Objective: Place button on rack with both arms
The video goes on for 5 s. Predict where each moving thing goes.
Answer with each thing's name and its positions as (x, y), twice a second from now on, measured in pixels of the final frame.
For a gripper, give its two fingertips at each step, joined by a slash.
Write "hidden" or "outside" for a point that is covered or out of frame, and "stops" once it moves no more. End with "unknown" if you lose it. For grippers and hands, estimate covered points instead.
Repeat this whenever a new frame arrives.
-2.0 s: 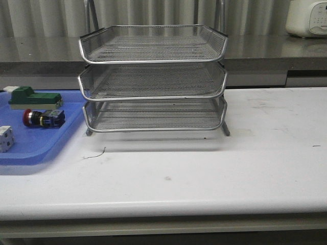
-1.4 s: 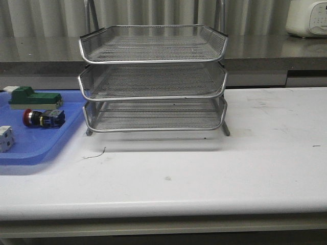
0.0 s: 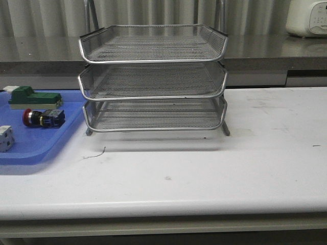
silver mesh rack tray: (152, 80) (152, 80) (152, 80) (152, 80) (152, 80) (152, 80) (151, 80) (151, 83) (150, 88) (149, 93) (148, 98)
robot's right gripper: outside outside outside (236, 55)/(259, 82) (209, 77)/(227, 95) (207, 84)/(218, 96) (206, 88)/(211, 93) (208, 93)/(213, 98) (212, 103)/(217, 108) (216, 113)/(221, 118) (223, 125)/(228, 130)

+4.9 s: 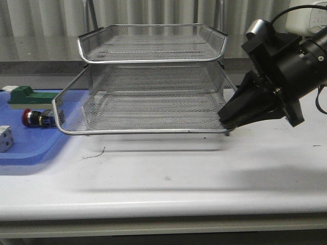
robot's left gripper: outside outside outside outside outside outside outside outside outside outside (20, 88)/(31, 95)
robot's right gripper: (221, 122)/(226, 128) (224, 127)/(232, 136) (225, 87)/(239, 105) (288, 43)/(290, 44) outside outside outside stops

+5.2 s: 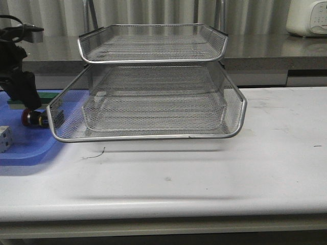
red push button switch: (43, 118) (43, 118) (44, 118) (44, 117) (36, 115) (24, 100) (11, 62) hidden hidden (98, 16) (126, 74)
robot's left gripper: (26, 99)/(36, 107) (40, 107)/(48, 117) (45, 109)/(52, 122) (45, 111)/(52, 123) (48, 114)/(51, 121) (30, 99)/(35, 104) (9, 42)/(18, 44) outside outside (108, 12)/(120, 9) (134, 67)/(146, 69)

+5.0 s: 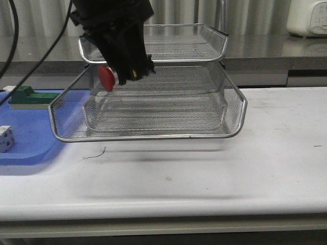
red push button switch: (126, 72) (130, 99) (133, 101) stops
robot's left gripper: (133, 64)/(145, 65) (137, 91)/(152, 94) (147, 76)/(171, 81) (142, 23)/(153, 24) outside outside outside stops
robot's right gripper: outside outside outside outside outside outside outside outside outside outside (214, 108)/(214, 108)

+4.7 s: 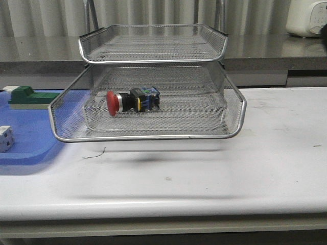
red push button switch: (133, 101) (133, 101) (133, 101) (133, 101) (135, 97) (138, 87) (140, 81) stops
silver mesh rack tray: (148, 102) (148, 102) (148, 102) (148, 102) (150, 98) (152, 89) (152, 83) stops
robot's right gripper: (321, 43)/(321, 43) (171, 142)/(171, 142) (129, 180)/(129, 180) (119, 177)/(119, 177) (132, 162)/(132, 162) (135, 134)/(135, 134) (137, 115)/(137, 115) (136, 115)/(136, 115) (283, 16)/(283, 16) outside outside

